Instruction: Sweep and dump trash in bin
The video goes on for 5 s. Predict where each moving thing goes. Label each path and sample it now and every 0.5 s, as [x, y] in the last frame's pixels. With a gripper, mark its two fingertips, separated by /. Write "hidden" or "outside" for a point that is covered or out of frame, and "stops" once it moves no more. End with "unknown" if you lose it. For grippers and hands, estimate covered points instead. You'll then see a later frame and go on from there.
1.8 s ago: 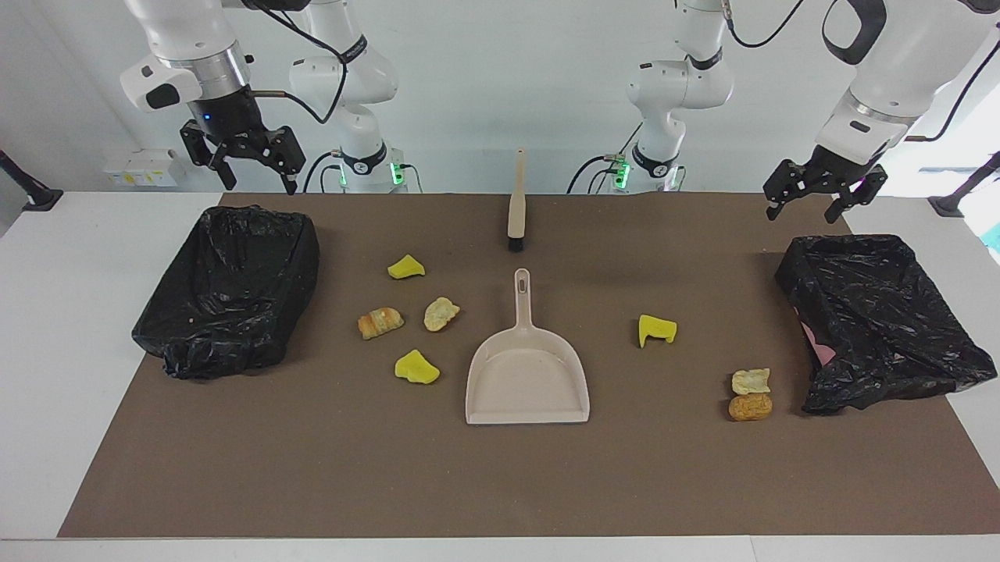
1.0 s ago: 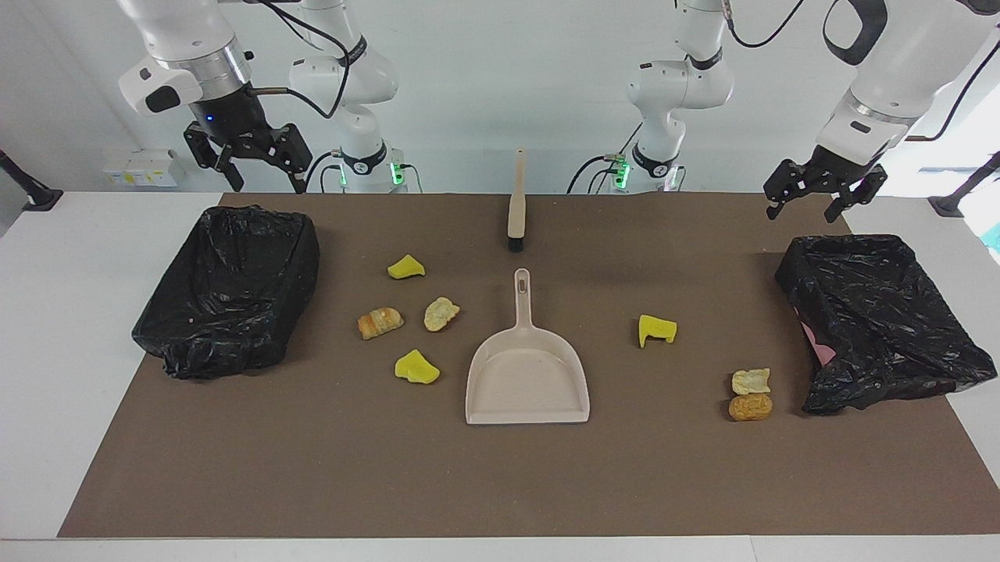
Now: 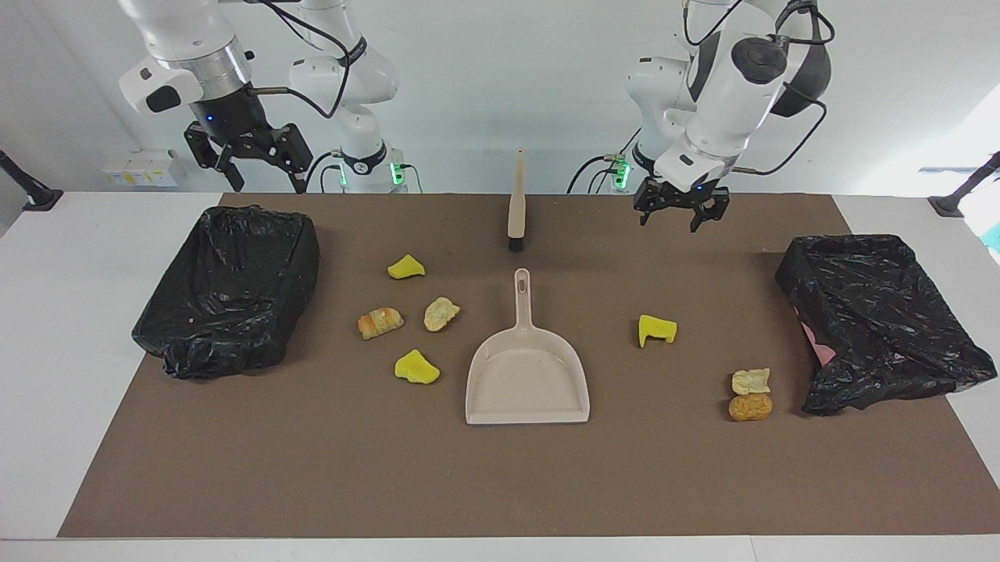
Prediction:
beige hand brush: [517, 208] [517, 208] [517, 208] [517, 208] [517, 208] hidden hidden hidden hidden [631, 269] [739, 318]
robot's left gripper: [646, 224]/[693, 230] [570, 203]/[613, 207] [519, 182]/[558, 186] [505, 182]/[539, 187] [501, 184]/[534, 189] [502, 186]/[532, 188] [514, 188]/[523, 189] [534, 200]/[544, 199] [577, 224]/[587, 223] [642, 249]/[653, 247] [732, 298]/[743, 297]
robot's right gripper: [242, 188]/[299, 190] [240, 188]/[298, 190] [263, 209]/[321, 209] [346, 256]/[400, 257] [447, 281]/[496, 281] [490, 295]/[535, 294] [505, 299]/[548, 298] [501, 301]/[542, 301] [509, 306]/[533, 306] [515, 310]/[533, 309] [517, 310]/[531, 310]

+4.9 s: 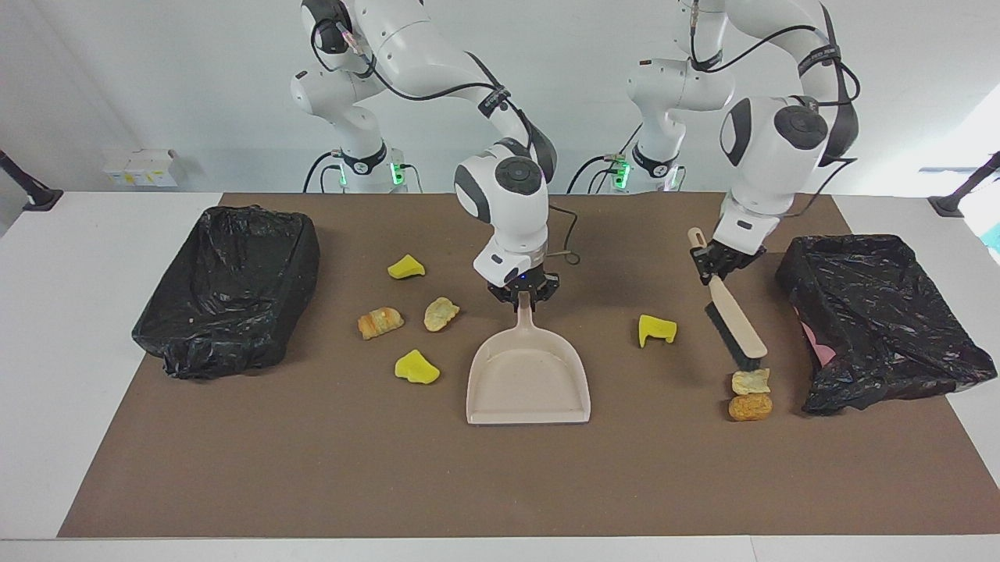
beige dustpan: [527, 368] [528, 368] [530, 367] [530, 357] [523, 345] [519, 342] [514, 339] stops
beige hand brush: [731, 311] [783, 364] [810, 396] [767, 380] [700, 350] [692, 335] [688, 319] [670, 313] [601, 307] [580, 314] [606, 333]
notched yellow sponge piece: [656, 329] [656, 329] [656, 329] [654, 328] [649, 326] [629, 319] [616, 315] [605, 315] [561, 307] [536, 308] [533, 311]
croissant piece with pale underside: [752, 381] [752, 381] [752, 381] [727, 366] [679, 337] [662, 328] [652, 323] [640, 328] [584, 336] [543, 341] [535, 342]
golden brown bread roll: [750, 407] [750, 407] [750, 407] [723, 395] [670, 369] [655, 361] [645, 356] [644, 359] [608, 366] [587, 369] [587, 370]
robot's left gripper: [720, 291]/[732, 290] [788, 342]/[801, 342] [794, 358]/[808, 360] [744, 336]/[756, 340] [691, 308]/[702, 313] [683, 299]/[694, 302] [679, 288]/[690, 287] [634, 288]/[644, 287] [567, 279]/[577, 280] [540, 276]/[550, 277] [609, 313]/[620, 312]
robot's right gripper: [517, 310]/[531, 310] [515, 311]/[529, 308] [488, 309]/[501, 302] [466, 317]/[475, 306] [461, 325]/[466, 313] [454, 331]/[458, 318] stops

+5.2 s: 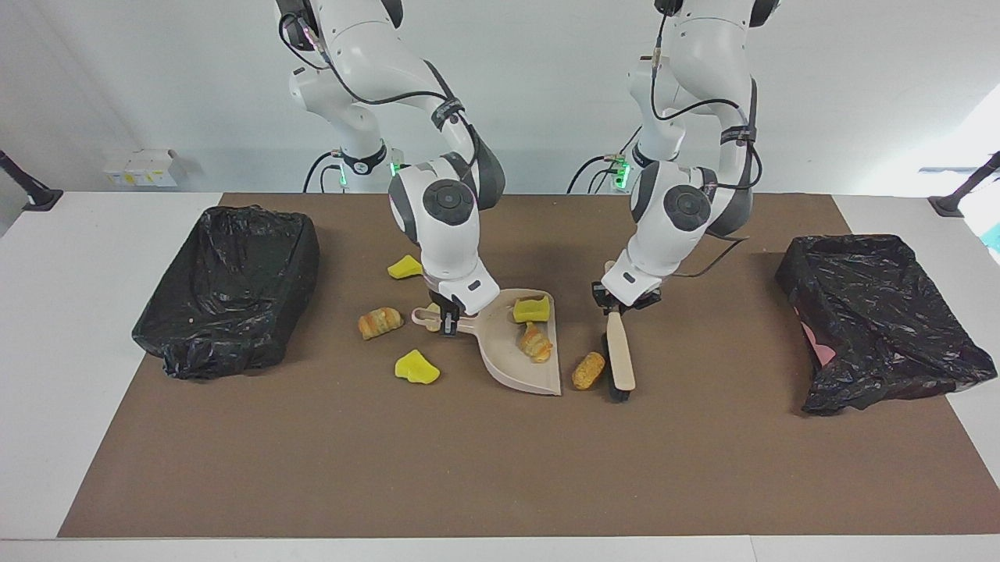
beige dustpan: [512, 337] [512, 337] [512, 337] [503, 338] [451, 337] [359, 305] [269, 280] [188, 258] [192, 263] [197, 267] [189, 263]
beige hand brush: [619, 343] [593, 337] [579, 327] [608, 299] [598, 246] [574, 242] [566, 244] stops
notched yellow sponge piece: [531, 311] [531, 311] [530, 308] [522, 308] [477, 306] [391, 273] [303, 249] [224, 230] [225, 234] [227, 239] [252, 246]
croissant piece with pale underside: [534, 342] [534, 342] [504, 326] [493, 326] [444, 323] [355, 290] [267, 267] [188, 247] [192, 253] [197, 260] [251, 276]
golden brown bread roll: [587, 370] [571, 368] [513, 355] [500, 356] [448, 354] [356, 322] [267, 297] [186, 275] [203, 281] [222, 288] [264, 300]
robot's left gripper: [608, 314]/[619, 315] [562, 293]/[573, 297] [581, 296]/[592, 298] [607, 247]/[618, 247] [572, 218]/[582, 217] [549, 227]/[562, 225] [565, 256]/[602, 252] [631, 296]/[671, 294] [718, 278]/[765, 279] [748, 236]/[800, 236] [754, 222]/[808, 223]
robot's right gripper: [450, 334]/[452, 321] [450, 334]/[451, 321] [450, 334]/[451, 321] [444, 336]/[446, 323] [363, 320]/[367, 306] [229, 291]/[234, 277] [150, 270]/[154, 256] [101, 251]/[105, 237] [98, 252]/[100, 238] [115, 262]/[116, 248] [107, 247]/[107, 231]

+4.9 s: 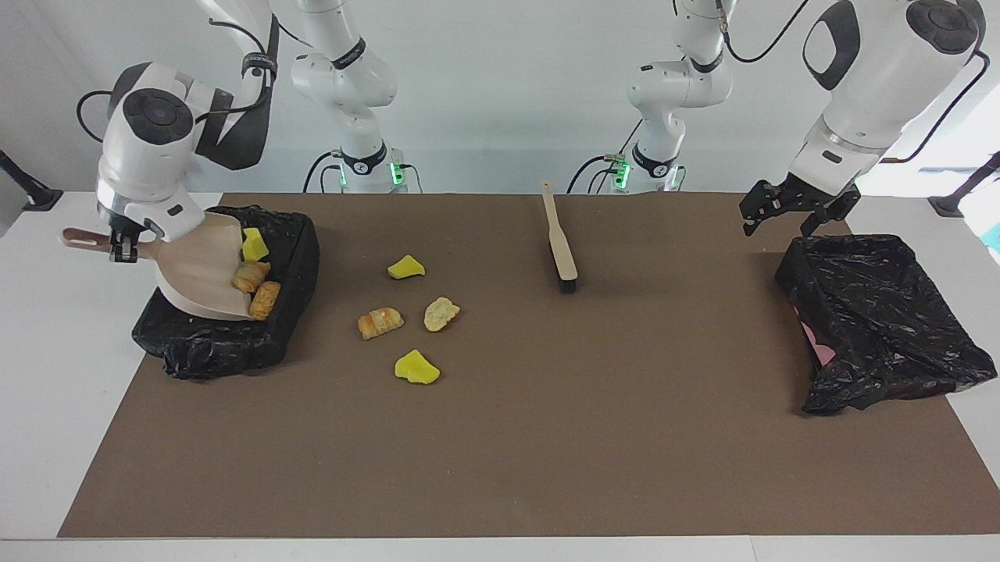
beige dustpan: [191, 264] [180, 258] [186, 259] [270, 291] [350, 304] [442, 348] [503, 365] [537, 367] [578, 381] stops
robot's right gripper: [113, 251]/[113, 235] [84, 222]/[85, 205] [96, 226]/[100, 210] [189, 250]/[199, 238] [293, 255]/[307, 246] [394, 278]/[411, 272] [489, 293]/[505, 291] [555, 306]/[571, 305] [562, 317]/[577, 316] [560, 316]/[580, 315] [550, 307]/[593, 305]

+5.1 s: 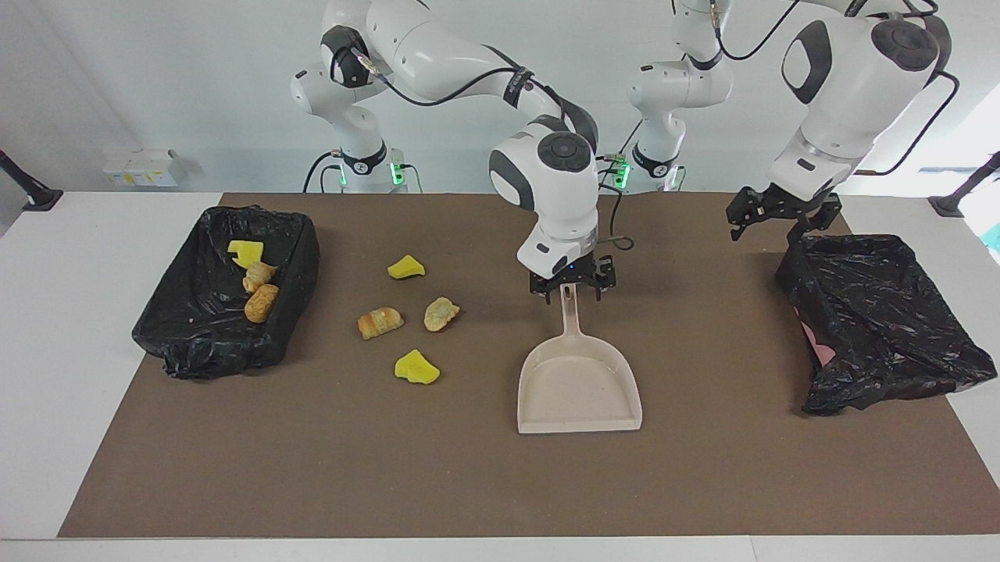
beige dustpan: [578, 381] [578, 381] [578, 381] [578, 381] [578, 381] [578, 381] [585, 386] [623, 396] [657, 374] [662, 350] [639, 331]
beige hand brush: hidden [559, 245] [559, 245] [559, 245] [559, 245] [559, 245] [559, 240] [523, 238] [453, 247] [404, 241] [394, 237]
robot's left gripper: [738, 236]/[790, 239] [681, 277]/[731, 284] [599, 307]/[645, 313] [564, 312]/[608, 316] [555, 311]/[599, 315] [549, 310]/[586, 313] [572, 319]/[586, 320] [619, 329]/[634, 331] [679, 304]/[695, 309] [710, 290]/[723, 301] [711, 289]/[719, 302]
robot's right gripper: [551, 303]/[595, 300] [538, 245]/[582, 240] [533, 209]/[571, 202] [533, 207]/[568, 199] [532, 206]/[565, 198] [541, 208]/[556, 204] [544, 208]/[554, 206] [516, 198]/[527, 197] [450, 201]/[462, 202] [411, 198]/[422, 203] [417, 191]/[426, 197]

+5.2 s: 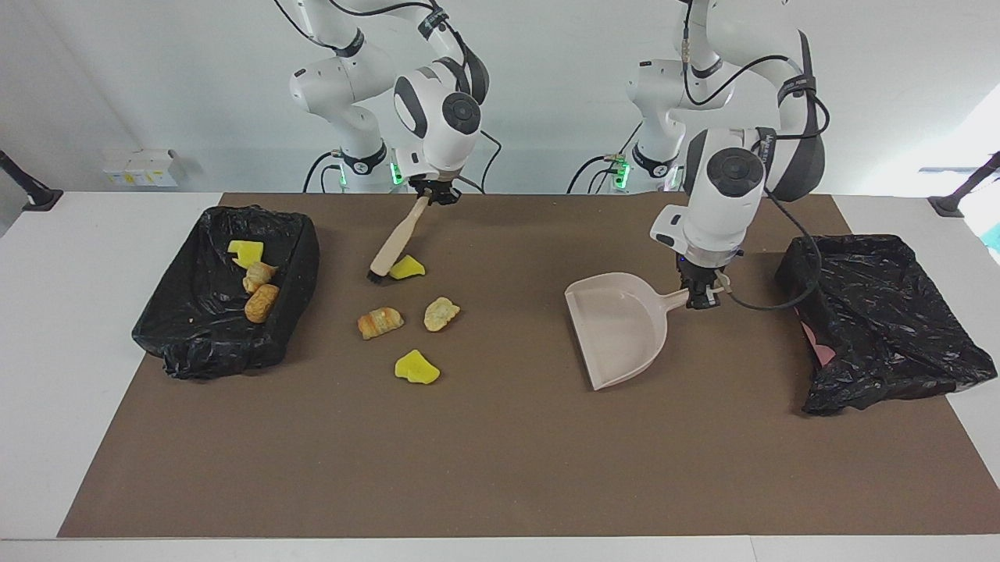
beige dustpan: [622, 325] [579, 318] [565, 318] [555, 320] [549, 322] [548, 322] [548, 322] [548, 322] [545, 324] stops
beige hand brush: [398, 237] [420, 263] [444, 284] [486, 279] [507, 274] [471, 298] [405, 318] [351, 325] [366, 320] [457, 299] [497, 287]
small yellow sponge wedge: [406, 267] [429, 288] [458, 303] [504, 298] [530, 293] [533, 293] [533, 293] [532, 295] [528, 297] [530, 298] [548, 306]
pale bread piece: [441, 314] [441, 314] [460, 326] [509, 322] [537, 318] [541, 318] [541, 318] [541, 319] [539, 321] [541, 321] [556, 328]
striped croissant piece: [380, 322] [380, 322] [379, 325] [378, 326] [378, 326] [378, 326] [378, 326] [378, 326] [398, 324] [482, 313] [522, 309]
yellow sponge chunk: [416, 367] [416, 367] [416, 367] [416, 367] [416, 367] [416, 367] [416, 367] [416, 367] [423, 369] [448, 375] [455, 375]
robot's left gripper: [688, 293]/[694, 306] [639, 295]/[643, 307] [625, 295]/[629, 307] [611, 295]/[616, 306] [608, 298]/[613, 309] [608, 298]/[613, 309] [608, 298]/[613, 309] [608, 298]/[613, 309] [605, 297]/[611, 308] [597, 292]/[602, 302] [597, 292]/[602, 302]
robot's right gripper: [421, 197]/[430, 203] [440, 223]/[449, 228] [454, 246]/[464, 250] [479, 234]/[490, 234] [500, 222]/[511, 221] [463, 250]/[475, 249] [398, 267]/[410, 269] [350, 269]/[362, 272] [366, 268]/[377, 270] [447, 253]/[458, 252] [475, 245]/[486, 243]

